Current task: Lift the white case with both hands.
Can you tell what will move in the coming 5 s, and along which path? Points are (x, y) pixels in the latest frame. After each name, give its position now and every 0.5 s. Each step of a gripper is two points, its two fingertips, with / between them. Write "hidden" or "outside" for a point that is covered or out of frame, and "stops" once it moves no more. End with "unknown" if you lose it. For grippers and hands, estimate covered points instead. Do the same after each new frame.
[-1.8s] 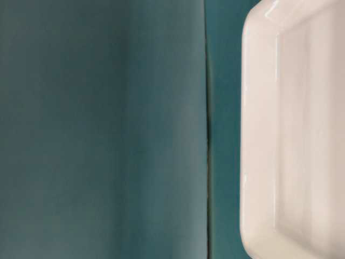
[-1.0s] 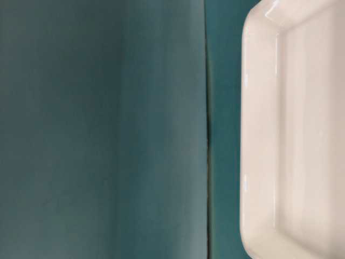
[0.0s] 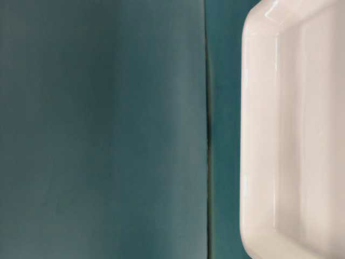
white case: (302, 129) (302, 129) (302, 129) (302, 129) (302, 129) (302, 129) (302, 129) (299, 129) (274, 128) (207, 128) (129, 121)
right gripper: outside outside outside outside (258, 17)/(265, 14) (268, 9)/(273, 7) (276, 5)/(282, 3) (282, 3)/(289, 1) outside outside outside

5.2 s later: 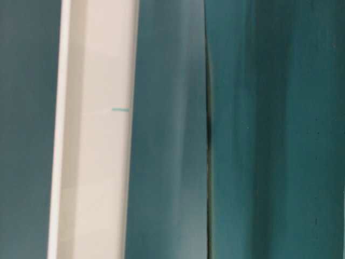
white case: (93, 116) (59, 113) (24, 68) (3, 40) hidden hidden (78, 124) (164, 127) (228, 124) (262, 127) (285, 127)
right gripper: outside outside outside outside outside outside outside outside outside (126, 1)/(233, 0) (143, 5)/(251, 2)

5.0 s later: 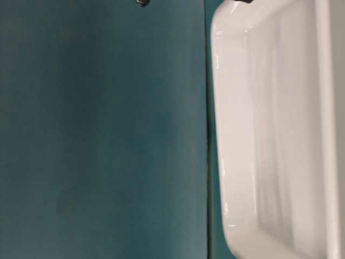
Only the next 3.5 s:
white case: (285, 127) (293, 131) (298, 130) (300, 130) (300, 130) (300, 130) (276, 128) (294, 132)
right gripper: (143, 5)/(251, 2) (167, 12)/(273, 5) (172, 4)/(277, 2) (182, 3)/(286, 2) (182, 3)/(286, 3) (186, 0)/(287, 4) outside outside

